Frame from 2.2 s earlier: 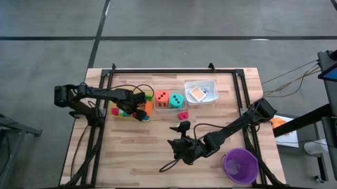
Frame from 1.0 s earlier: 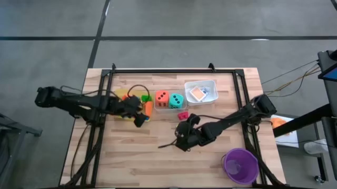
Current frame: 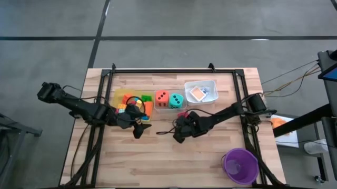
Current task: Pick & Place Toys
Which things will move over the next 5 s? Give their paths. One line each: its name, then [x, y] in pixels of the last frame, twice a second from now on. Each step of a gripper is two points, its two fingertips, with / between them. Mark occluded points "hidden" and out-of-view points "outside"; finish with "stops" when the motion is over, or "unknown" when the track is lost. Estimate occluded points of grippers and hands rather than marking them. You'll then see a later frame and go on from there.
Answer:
light green toy block: hidden hidden hidden hidden [170, 137] [168, 138] [168, 141] [169, 144] [169, 143] [169, 137] hidden
robot's left gripper: [147, 115]/[151, 125] [147, 115]/[151, 125] [148, 115]/[152, 125] [148, 115]/[152, 125] [154, 120]/[155, 133] [165, 132]/[164, 146] [170, 137]/[167, 151] [168, 143]/[167, 148] [168, 143]/[167, 147] [169, 139]/[168, 143] [157, 119]/[158, 121]
robot's right gripper: [177, 128]/[183, 120] [175, 130]/[181, 121] [177, 129]/[180, 124] [177, 128]/[178, 126] [169, 138]/[170, 135] [167, 140]/[167, 137] [166, 144]/[167, 141] [167, 145]/[167, 142] [167, 147]/[168, 141] [168, 150]/[169, 137] [170, 148]/[171, 136]

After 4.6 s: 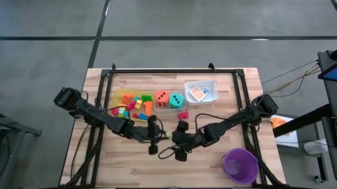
robot's left gripper: [169, 134]/[169, 137] [151, 114]/[153, 116] [126, 100]/[128, 101] [120, 104]/[122, 105] [119, 105]/[122, 106] [118, 102]/[120, 103] [118, 104]/[120, 105] [118, 106]/[121, 107] [118, 107]/[120, 108] [116, 106]/[122, 109] [115, 102]/[124, 107]

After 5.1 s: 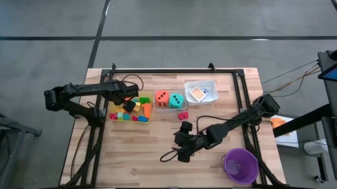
pink toy block: [183, 115] [183, 115] hidden hidden hidden [183, 117] [184, 118] hidden hidden hidden [176, 141]
robot's left gripper: [115, 101]/[124, 106] [125, 107]/[134, 113] [136, 113]/[144, 120] [136, 113]/[143, 121] [136, 113]/[143, 122] [136, 113]/[143, 122] [136, 113]/[143, 122] [136, 113]/[143, 122] [136, 113]/[143, 122] [137, 114]/[144, 122] [147, 118]/[152, 127]
robot's right gripper: [172, 148]/[174, 135] [175, 135]/[181, 125] [179, 124]/[187, 116] [183, 126]/[184, 115] [184, 122]/[185, 112] [184, 122]/[185, 112] [185, 121]/[186, 112] [183, 121]/[184, 112] [184, 119]/[185, 115] [183, 128]/[183, 124] [177, 138]/[177, 138]

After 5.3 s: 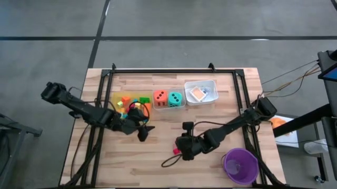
pink toy block: [177, 150] [177, 151] [178, 151] [177, 151] hidden hidden [170, 140] [168, 130] [167, 127] stops
robot's left gripper: [150, 118]/[154, 127] [149, 119]/[154, 127] [149, 119]/[154, 128] [149, 119]/[154, 128] [149, 119]/[153, 128] [148, 119]/[153, 128] [149, 120]/[154, 128] [159, 122]/[163, 129] [163, 124]/[167, 132] [164, 123]/[167, 130] [165, 125]/[167, 130]
robot's right gripper: [178, 139]/[178, 139] [180, 149]/[180, 149] [180, 153]/[178, 144] [179, 157]/[177, 144] [179, 157]/[176, 146] [178, 153]/[177, 149] [171, 143]/[171, 139] [166, 131]/[167, 127] [167, 127]/[168, 123] [164, 129]/[165, 125] [164, 128]/[165, 124]

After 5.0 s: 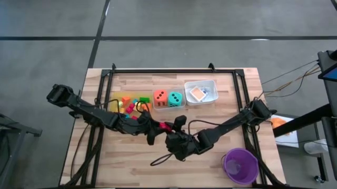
pink toy block: [165, 127] [165, 126] [171, 131] [187, 136] [195, 139] [195, 140] [195, 139] hidden hidden hidden hidden
robot's left gripper: [165, 125]/[167, 130] [165, 126]/[167, 130] [162, 123]/[163, 125] [159, 121]/[159, 121] [159, 123]/[159, 123] [170, 128]/[172, 133] [160, 122]/[163, 131] [157, 120]/[160, 128] [157, 120]/[160, 128] [157, 120]/[160, 128] [159, 122]/[161, 132]
robot's right gripper: [164, 128]/[165, 124] [163, 130]/[165, 122] [165, 134]/[169, 120] [167, 134]/[173, 121] [174, 138]/[179, 125] [192, 143]/[197, 129] [199, 151]/[199, 138] [197, 147]/[195, 134] [196, 146]/[195, 134] [195, 140]/[194, 135] [187, 142]/[186, 137]

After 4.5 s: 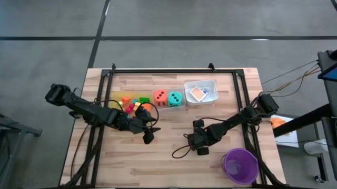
pink toy block: hidden hidden [169, 139] [166, 139] [164, 140] [164, 142] [163, 143] [163, 144] [164, 139] [163, 132] [162, 127]
robot's left gripper: [157, 120]/[160, 128] [159, 122]/[161, 132] [162, 135]/[161, 146] [163, 135]/[162, 148] [166, 134]/[164, 150] [167, 137]/[165, 149] [166, 140]/[165, 146] [166, 140]/[165, 146] [166, 142]/[166, 142] [165, 140]/[165, 140] [162, 130]/[162, 130]
robot's right gripper: [195, 140]/[194, 135] [187, 142]/[186, 137] [170, 142]/[170, 136] [167, 142]/[167, 136] [165, 143]/[165, 137] [165, 144]/[165, 138] [164, 144]/[164, 138] [164, 147]/[164, 141] [163, 153]/[162, 137] [163, 148]/[163, 135] [164, 143]/[164, 135]

